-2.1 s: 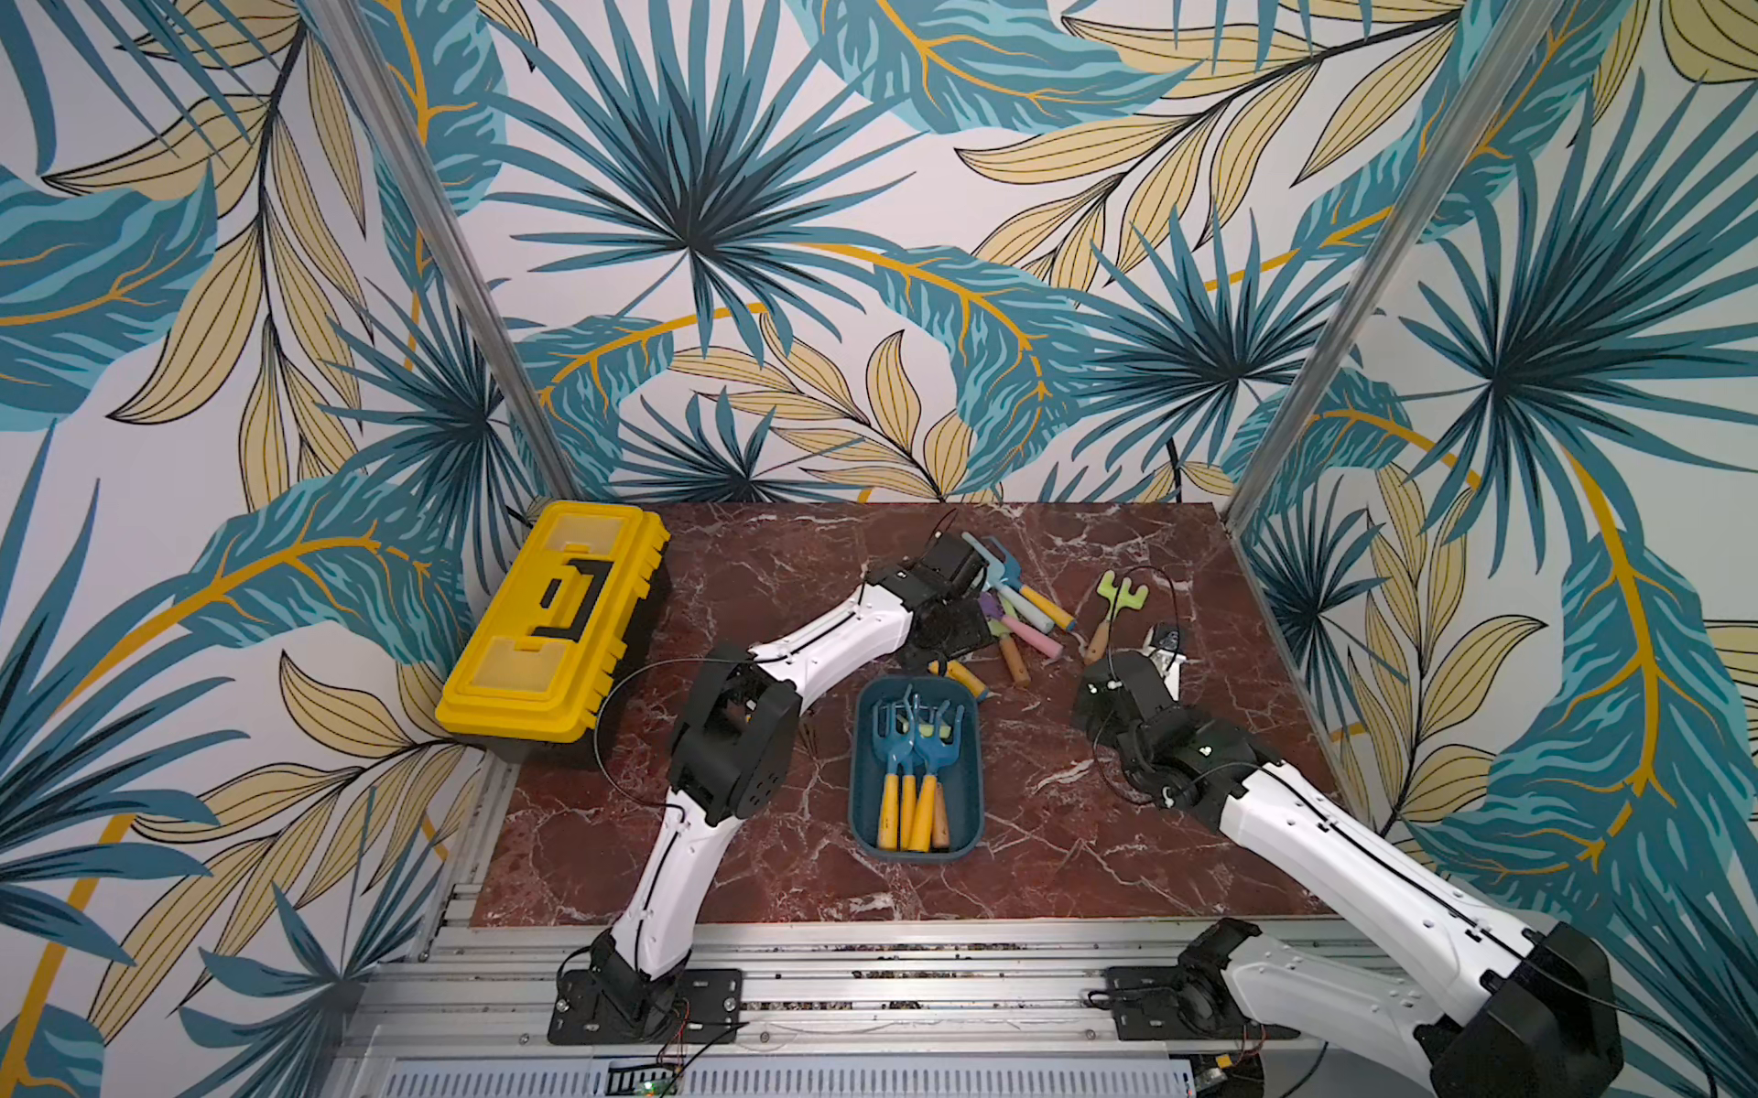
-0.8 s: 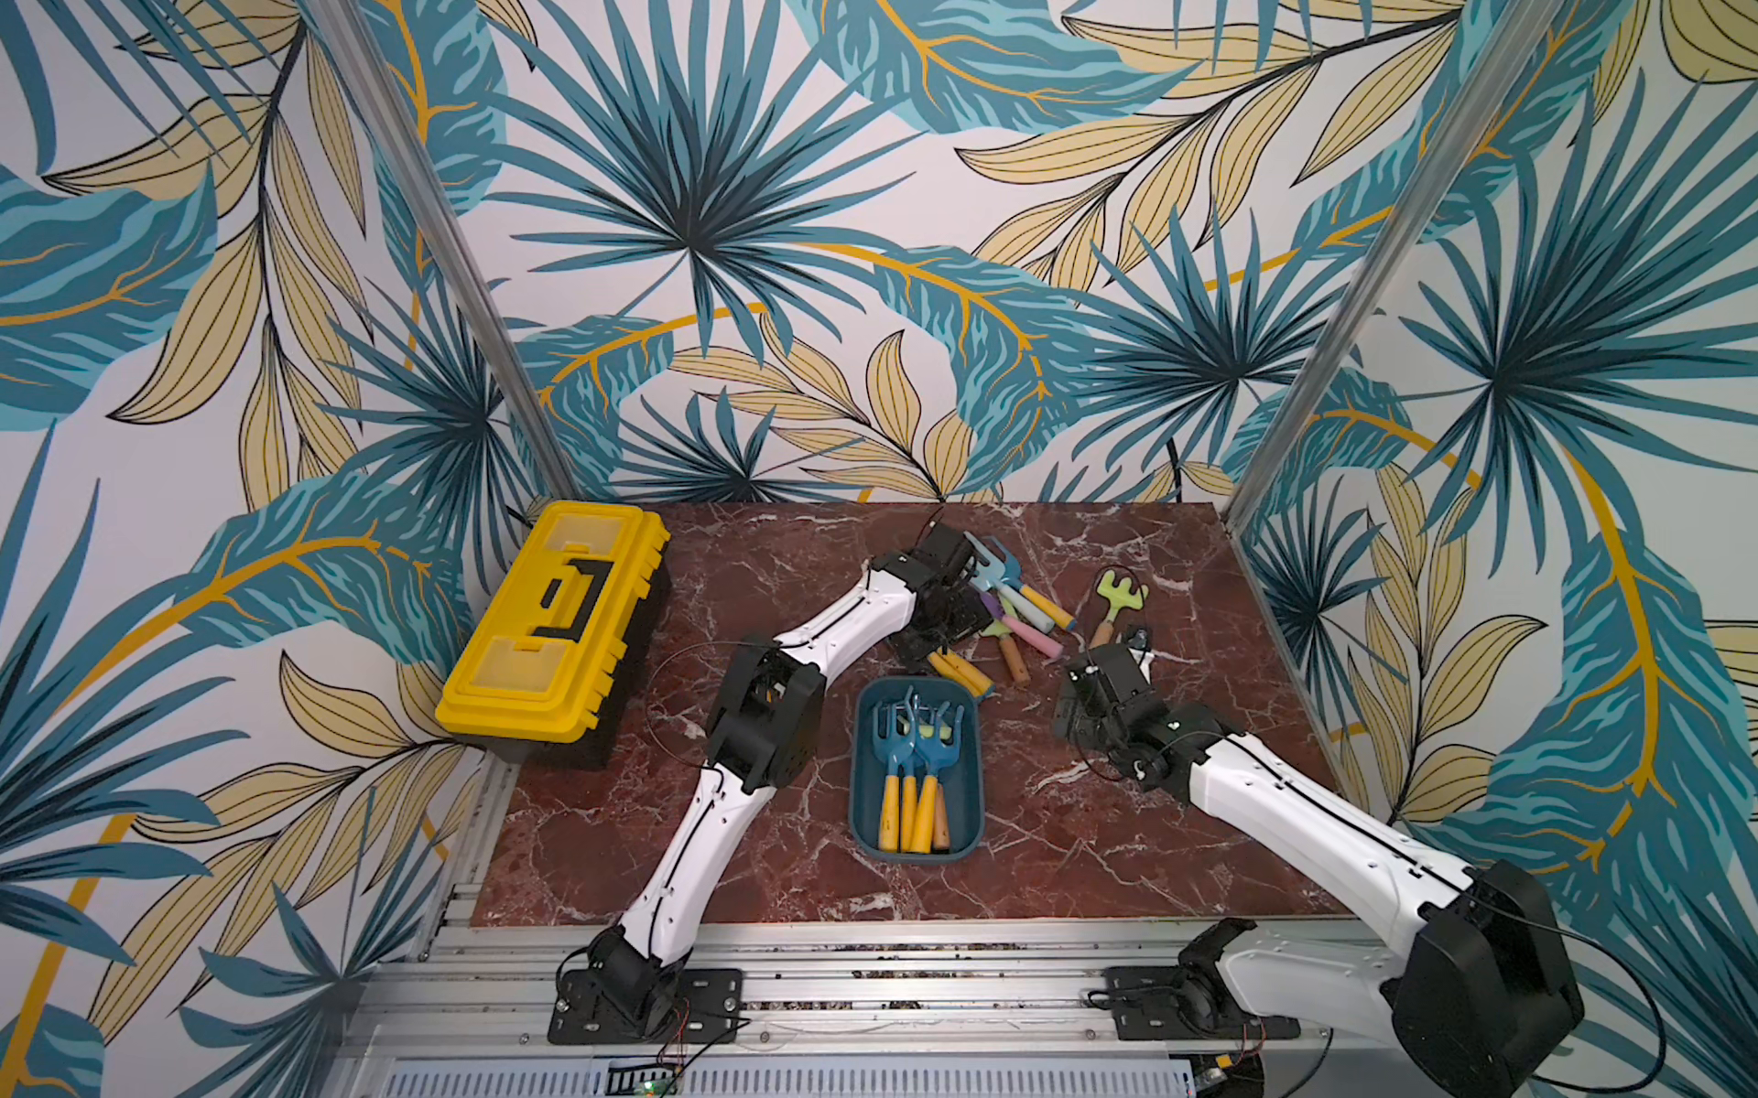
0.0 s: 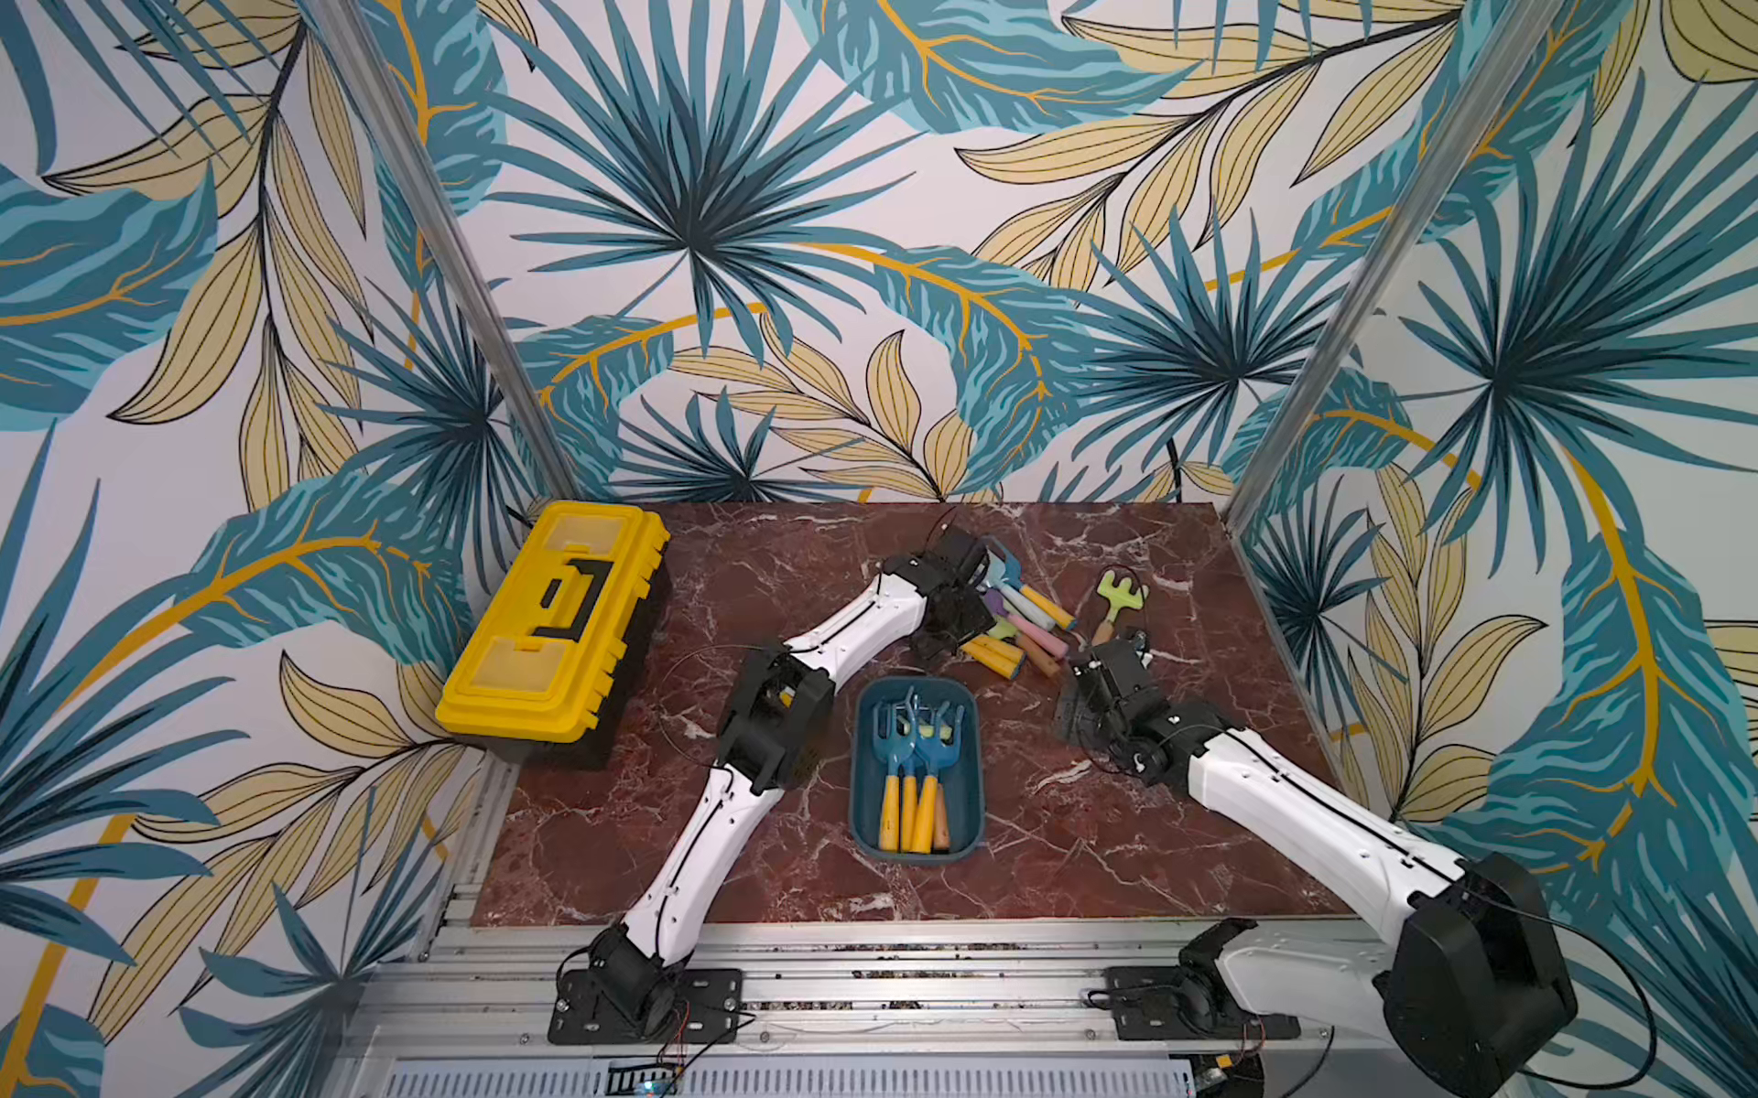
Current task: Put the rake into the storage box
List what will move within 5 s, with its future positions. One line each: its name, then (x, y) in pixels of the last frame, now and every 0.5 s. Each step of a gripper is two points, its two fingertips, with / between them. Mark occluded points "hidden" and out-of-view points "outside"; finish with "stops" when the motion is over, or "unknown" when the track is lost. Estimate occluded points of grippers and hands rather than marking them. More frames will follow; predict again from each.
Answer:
blue rake with yellow handle: (978, 637) (975, 637) (948, 620) (904, 605) (879, 598) stops
blue hand fork with yellow handle: (964, 645) (961, 645) (931, 631) (869, 624) (830, 623) (826, 625) (818, 628) (810, 615) (819, 585) (861, 666) (898, 727)
robot's left gripper: (941, 655)/(981, 629) (941, 649)/(961, 637) (913, 628)/(924, 622) (852, 605)/(862, 600) (812, 614)/(848, 600) (816, 638)/(853, 626) (812, 631)/(832, 625) (803, 624)/(816, 620) (806, 576)/(820, 572) (857, 656)/(873, 655) (892, 723)/(910, 724)

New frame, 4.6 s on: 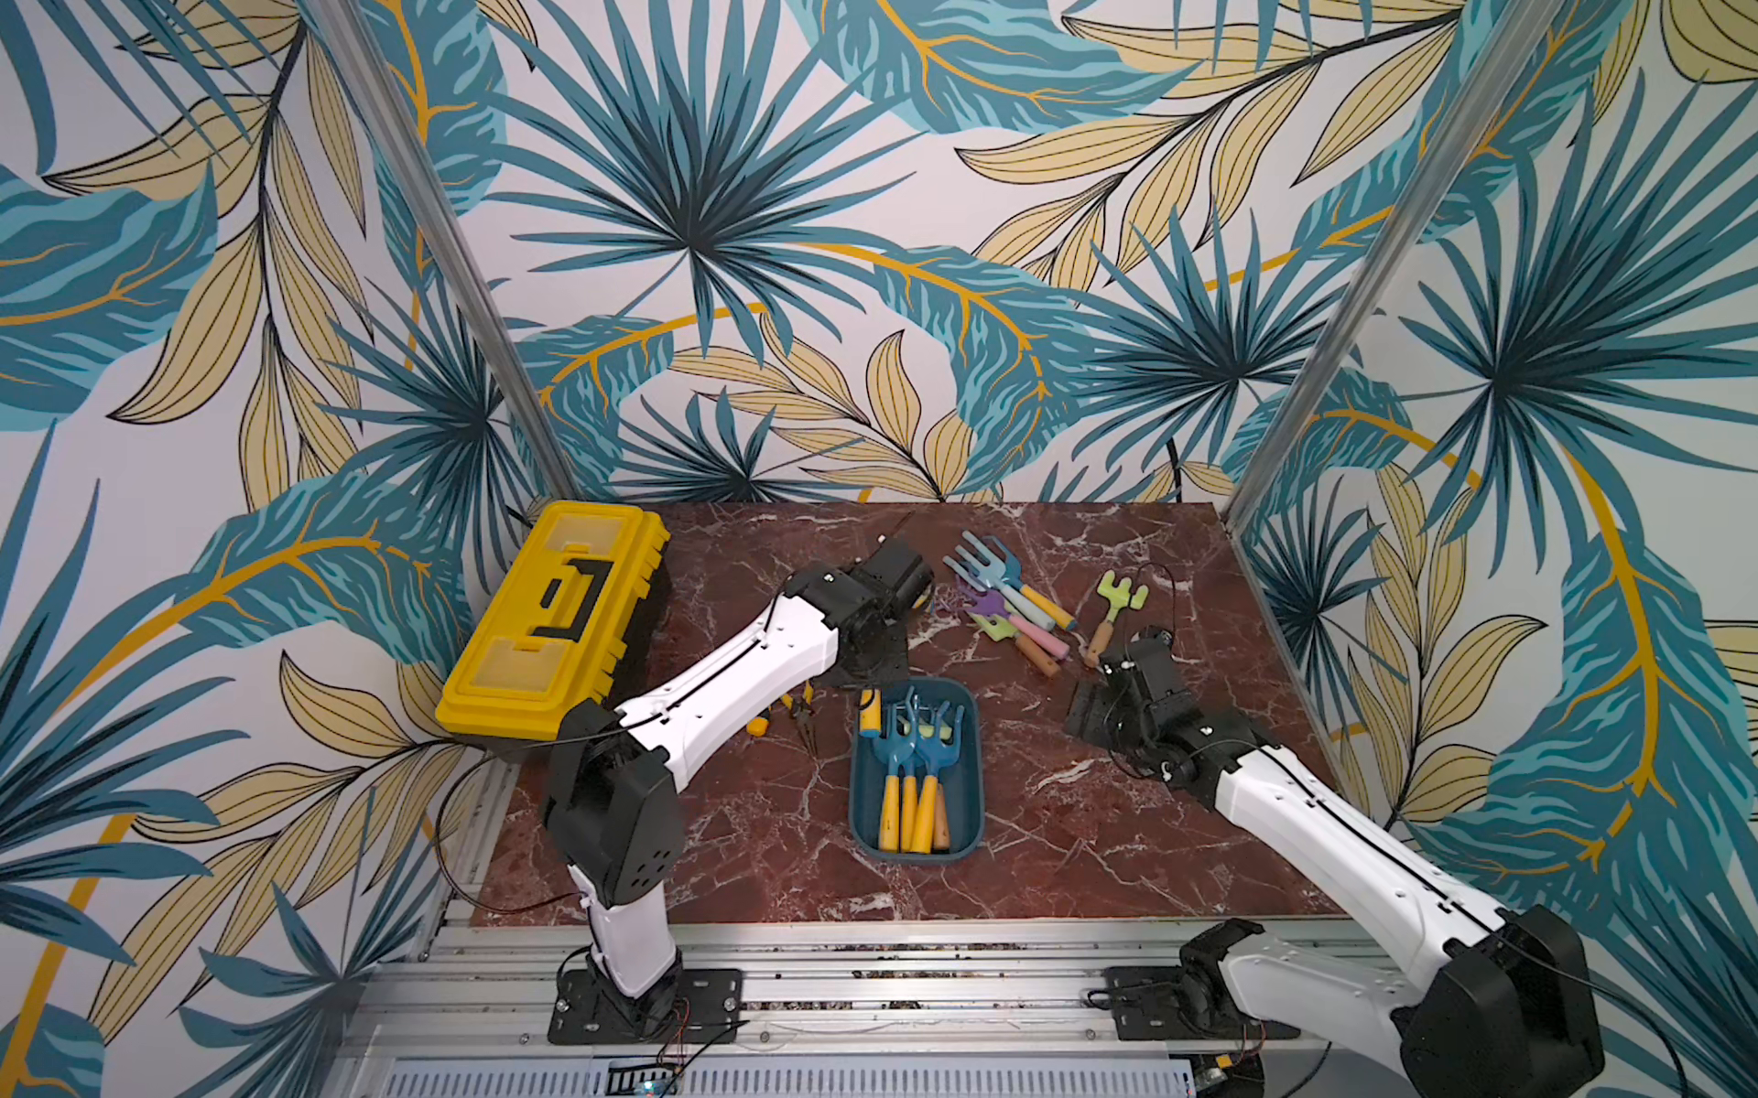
blue hand fork with yellow handle: (871, 689) (905, 736) (934, 778) (937, 783) stops
robot's left gripper: (864, 677)/(880, 676) (901, 736)/(918, 737) (929, 783)/(946, 784) (925, 794)/(941, 795) (923, 793)/(966, 798) (929, 806)/(971, 810) (943, 819)/(963, 821) (933, 808)/(953, 809) (930, 798)/(976, 802) (876, 748)/(953, 753) (791, 688)/(863, 678)
robot's right gripper: (1075, 703)/(1141, 724) (1078, 703)/(1143, 724) (1081, 700)/(1146, 722) (1079, 701)/(1144, 723) (1073, 704)/(1138, 725) (1063, 712)/(1126, 732) (1058, 708)/(1121, 727) (1059, 707)/(1121, 726) (1055, 703)/(1117, 721) (1031, 645)/(1090, 657) (1034, 605)/(1086, 615)

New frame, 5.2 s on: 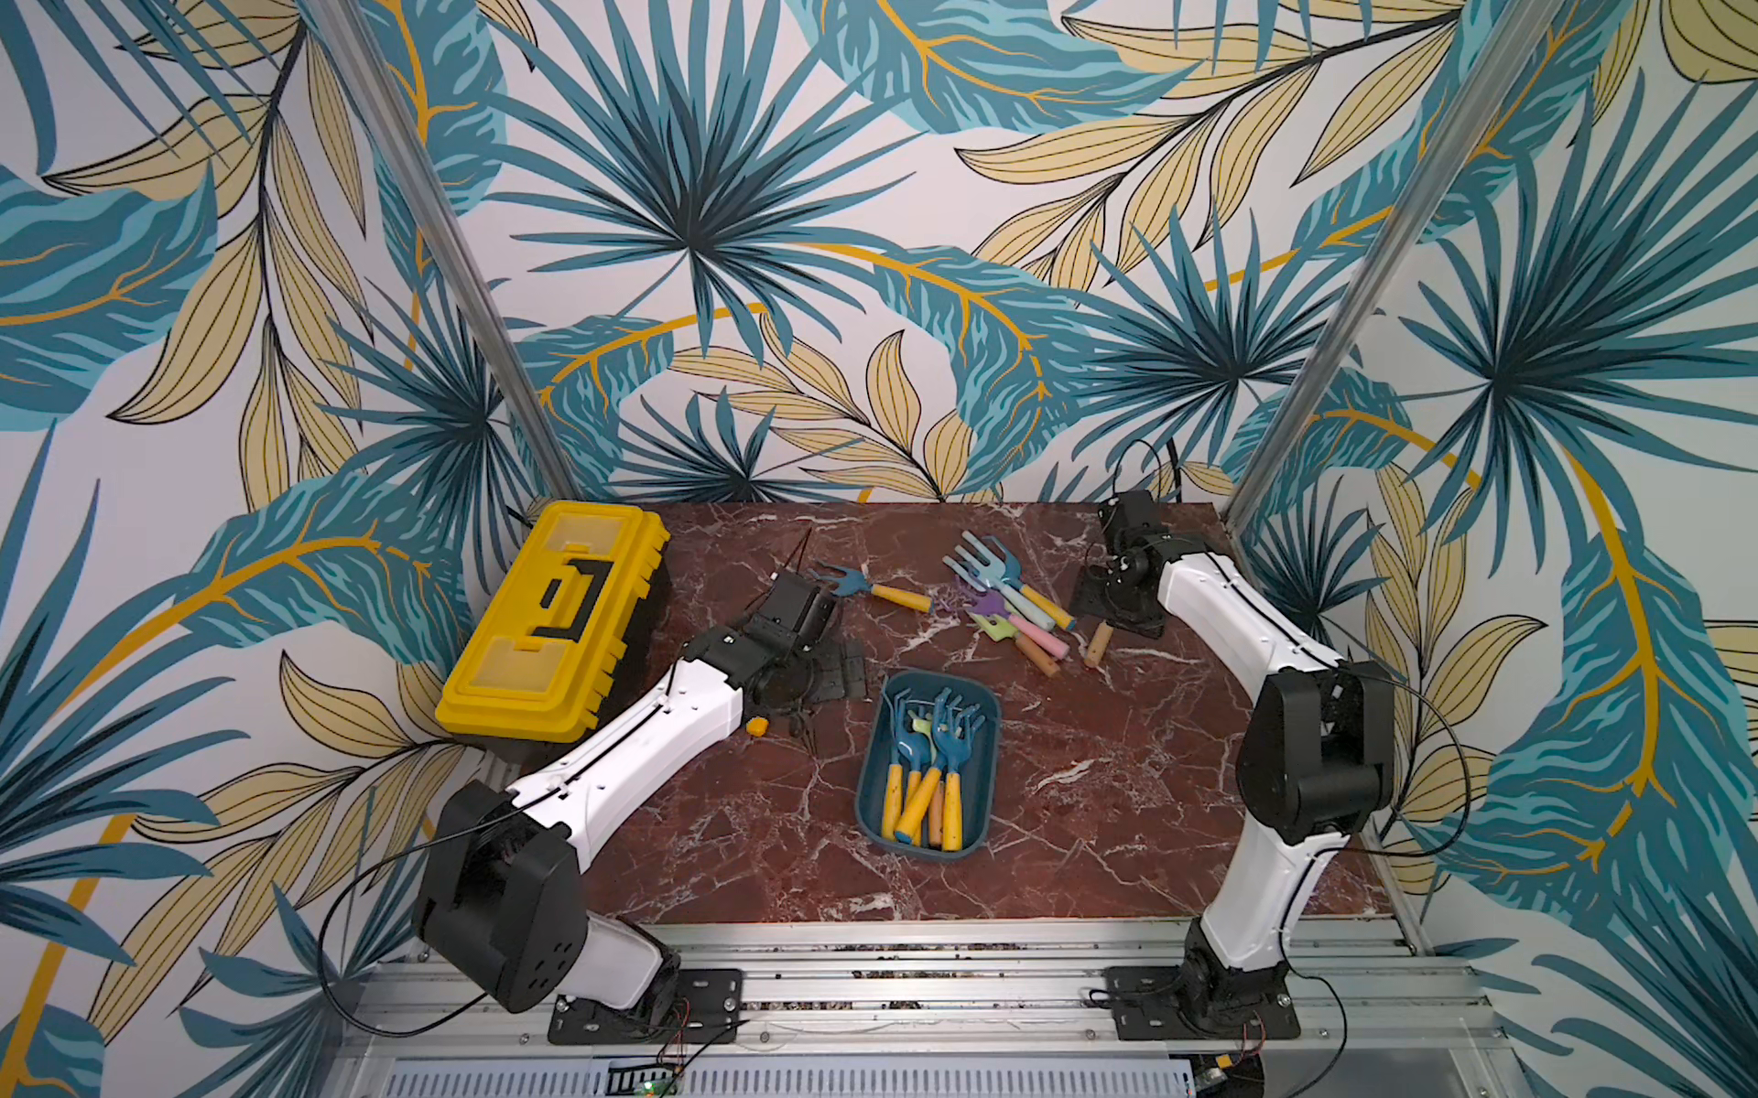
green rake with wooden handle: (1110, 618) (1110, 618) (1110, 618) (1112, 622) (1111, 641) (1054, 661) (956, 739) (930, 765) (921, 778) (914, 788) (912, 789)
robot's left gripper: (790, 683)/(860, 673) (794, 666)/(861, 657) (793, 659)/(858, 652) (789, 663)/(854, 656) (782, 665)/(848, 656) (781, 664)/(847, 654) (769, 665)/(834, 653) (763, 663)/(829, 650) (763, 662)/(829, 648) (774, 666)/(838, 653) (777, 675)/(841, 662)
robot's right gripper: (1081, 607)/(1133, 622) (1099, 636)/(1138, 652) (1095, 625)/(1126, 640) (1097, 632)/(1113, 639) (1106, 652)/(1122, 659) (1044, 671)/(1061, 677) (940, 748)/(958, 751) (910, 777)/(928, 780) (882, 771)/(923, 777) (907, 771)/(948, 775) (885, 807)/(922, 812)

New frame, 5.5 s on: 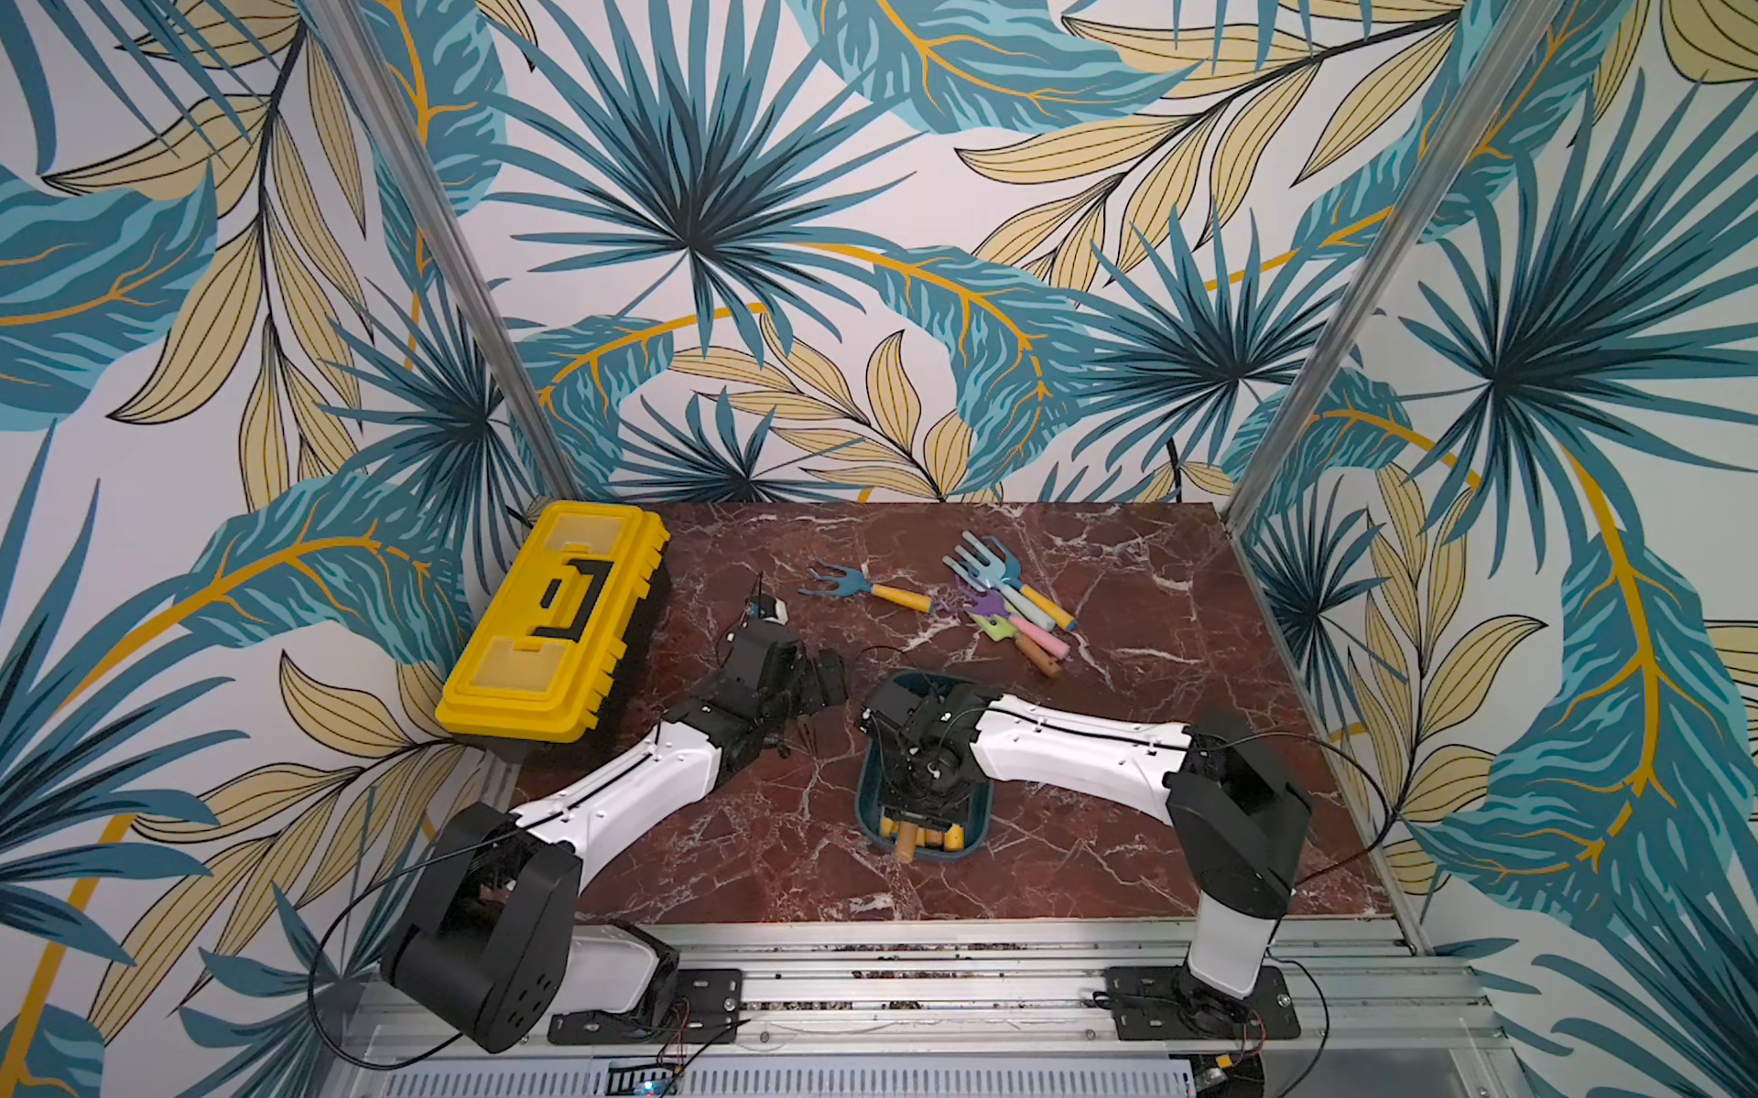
teal storage box: (926, 766) (926, 763) (926, 763) (926, 763) (926, 763) (926, 763) (913, 760) (900, 757) stops
blue hand fork with yellow handle: (950, 782) (950, 782) (950, 782) (950, 782) (950, 782) (950, 782) (938, 777) (925, 773) stops
green rake with wooden handle: (909, 791) (918, 791) (918, 791) (912, 771) (912, 771) (909, 771) (899, 767) (890, 764) stops
robot's left gripper: (777, 675)/(841, 662) (776, 674)/(839, 661) (776, 674)/(839, 661) (772, 666)/(836, 652) (772, 666)/(835, 652) (796, 683)/(856, 671) (830, 691)/(890, 686) (813, 671)/(876, 667) (779, 664)/(842, 651) stops
robot's right gripper: (894, 816)/(918, 822) (907, 807)/(936, 815) (913, 808)/(931, 812) (920, 784)/(939, 789) (905, 777)/(927, 783) (924, 749)/(958, 759) (979, 762)/(1013, 773) (929, 740)/(963, 747) (956, 605)/(996, 611) (898, 578)/(932, 576) (888, 589)/(928, 581)

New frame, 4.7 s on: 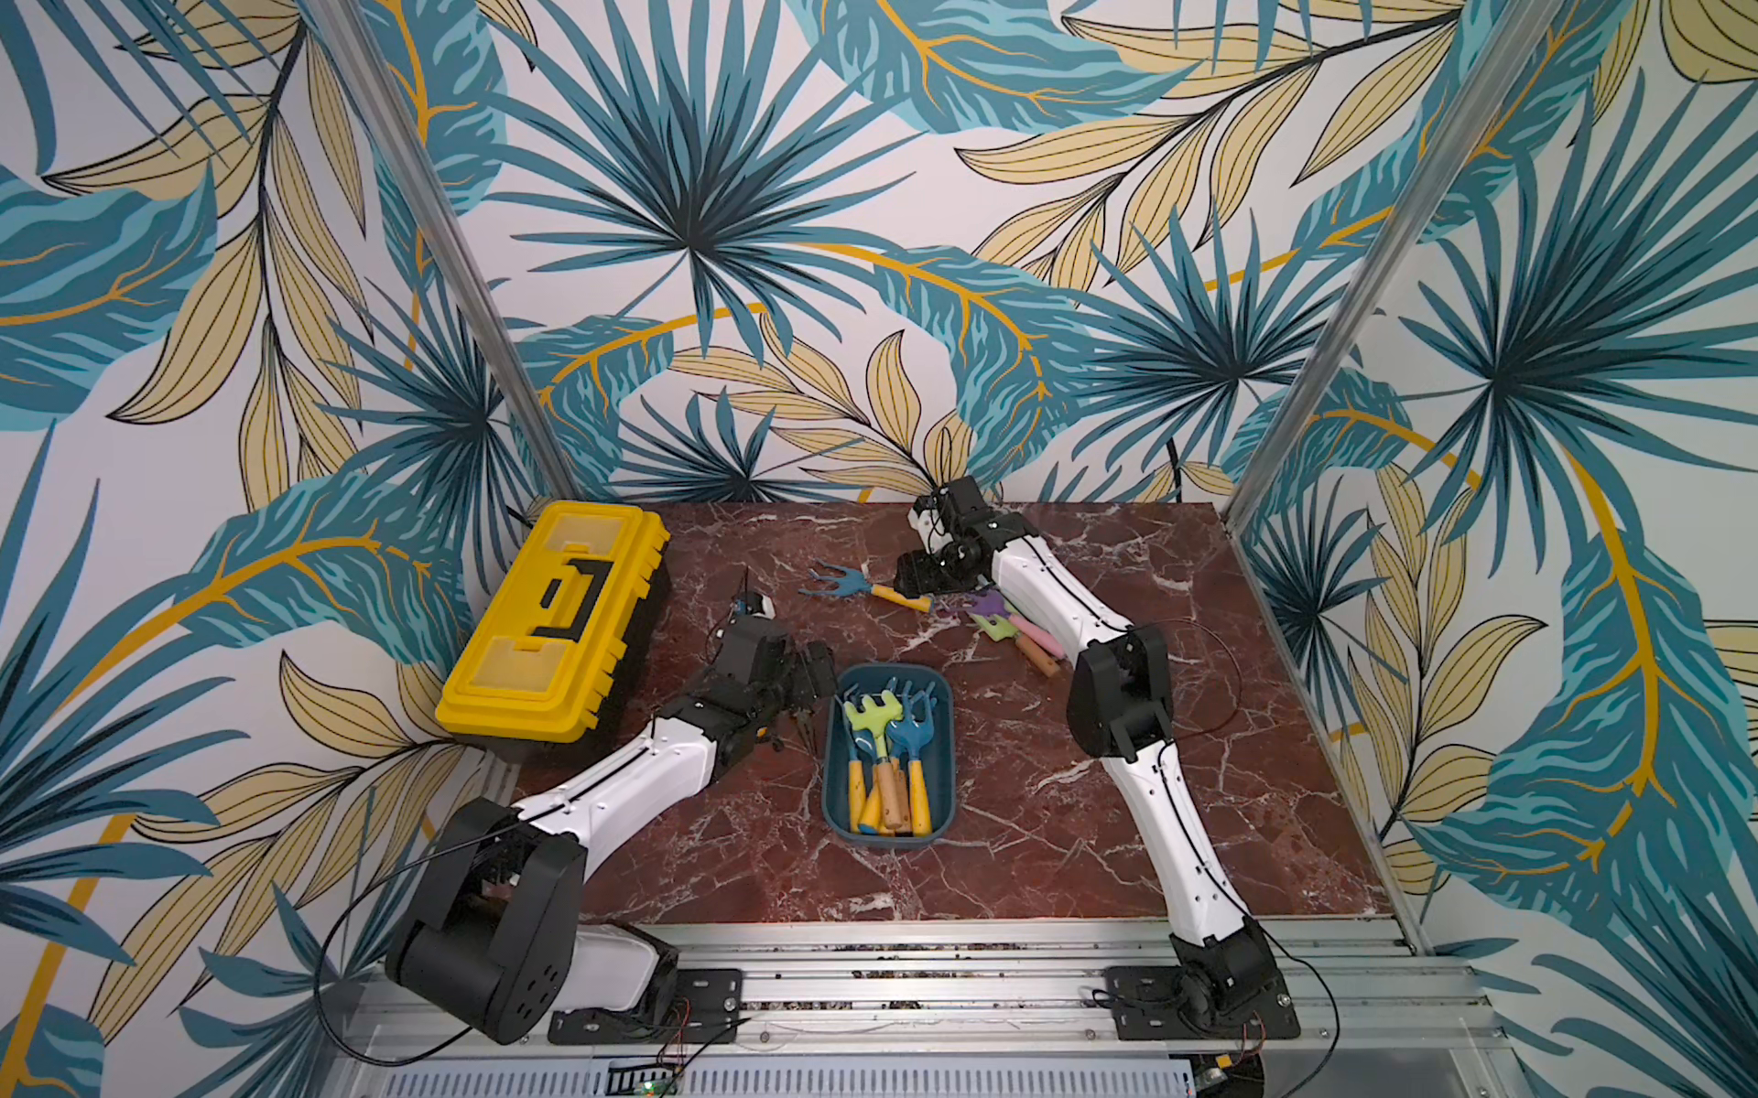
blue rake with yellow handle: (871, 587) (871, 587) (868, 594) (865, 601) (865, 601) (865, 601) (870, 599) (889, 574) (910, 593) (913, 709) (913, 758)
robot's right gripper: (894, 585)/(930, 581) (884, 597)/(923, 589) (885, 627)/(914, 615) (937, 657)/(954, 649) (893, 600)/(930, 584) (865, 612)/(904, 592) (870, 623)/(894, 607) (895, 603)/(908, 595) (928, 614)/(945, 609) (920, 744)/(938, 742) (913, 781)/(932, 783)

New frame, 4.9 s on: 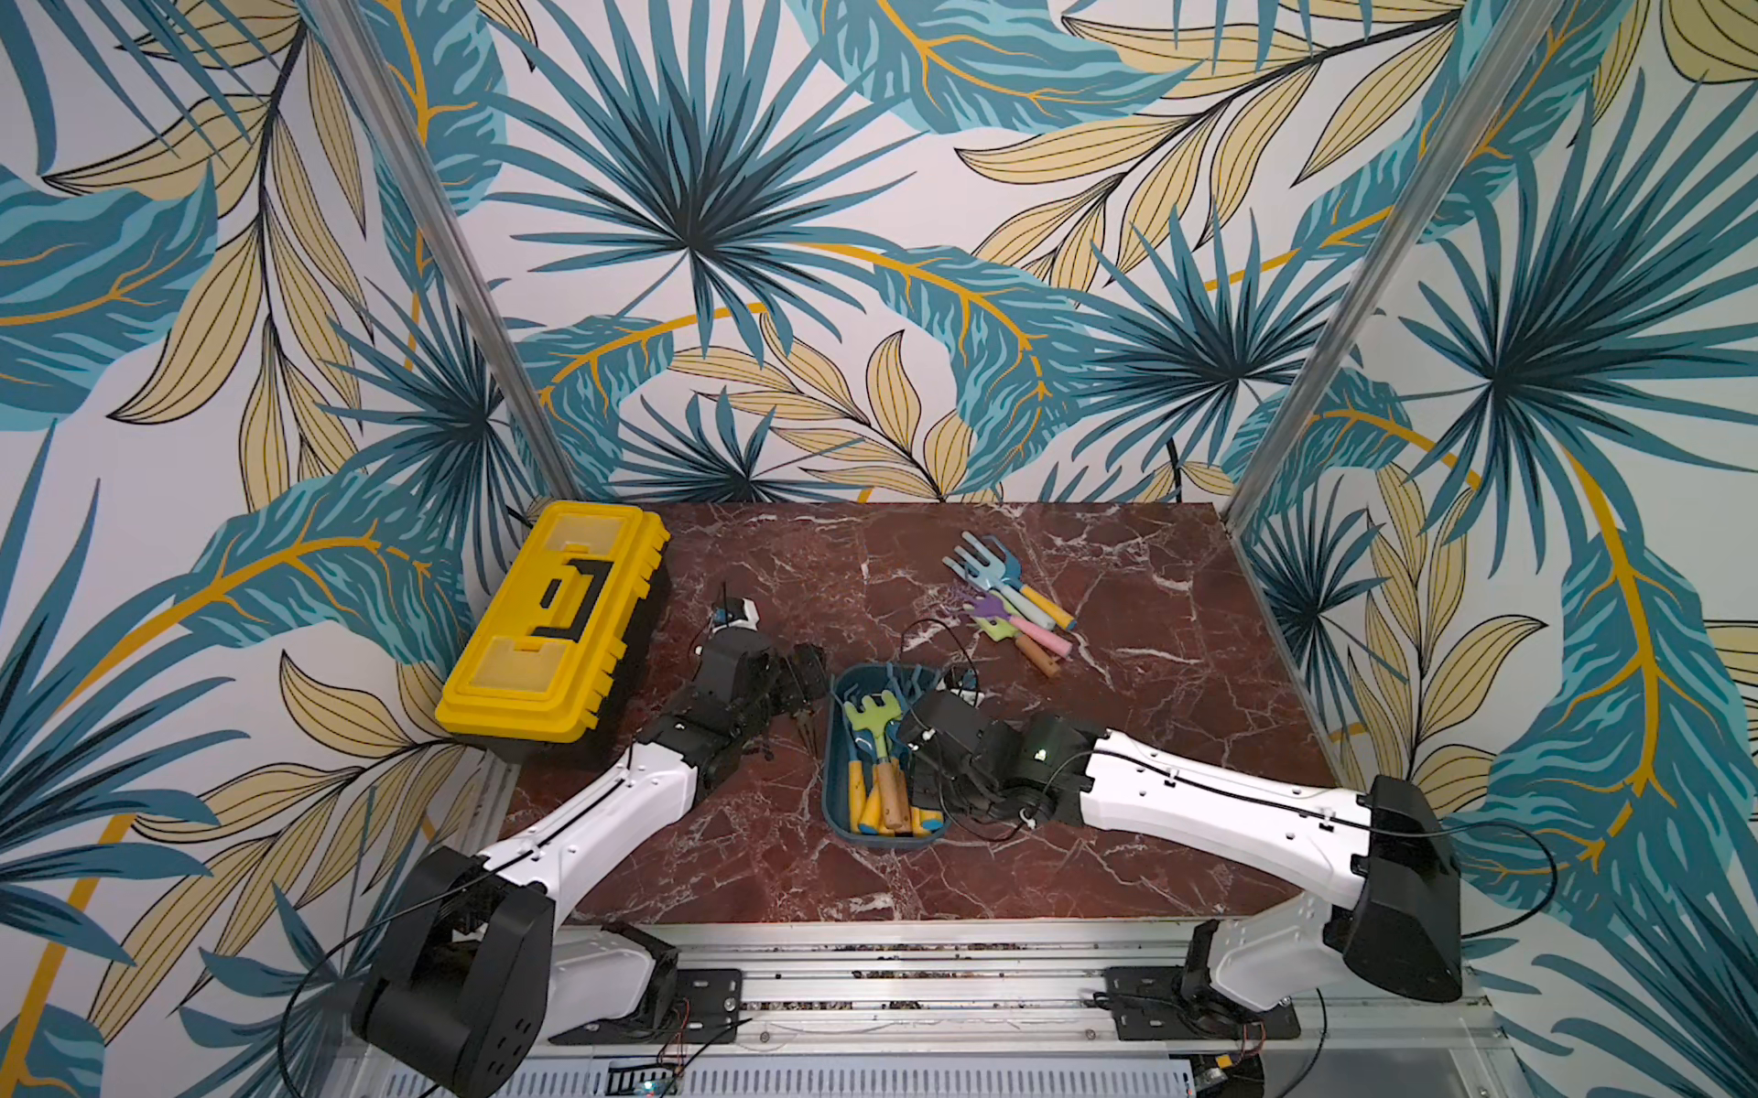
small green tool with brown handle: (1016, 642) (1016, 642) (1016, 642) (1016, 642) (1016, 642) (1016, 642) (1016, 642) (1016, 642) (1016, 642) (1011, 653) (997, 681)
purple rake with pink handle: (1014, 623) (1014, 623) (1014, 623) (1014, 623) (1014, 623) (1014, 623) (1014, 623) (1014, 623) (1014, 623) (1013, 640) (1011, 681)
robot's left gripper: (760, 673)/(821, 653) (759, 670)/(820, 650) (765, 672)/(825, 653) (772, 679)/(832, 661) (773, 679)/(832, 661) (773, 679)/(832, 661) (795, 677)/(855, 664) (866, 648)/(927, 642) (853, 651)/(916, 644) stops
robot's right gripper: (915, 777)/(934, 779) (900, 789)/(918, 792) (900, 771)/(940, 778) (892, 795)/(927, 797) (897, 800)/(918, 802) (888, 784)/(923, 785) (950, 705)/(1006, 712) (1026, 627)/(1091, 645) (996, 579)/(1045, 598) (977, 605)/(1022, 619) (978, 680)/(1020, 688)

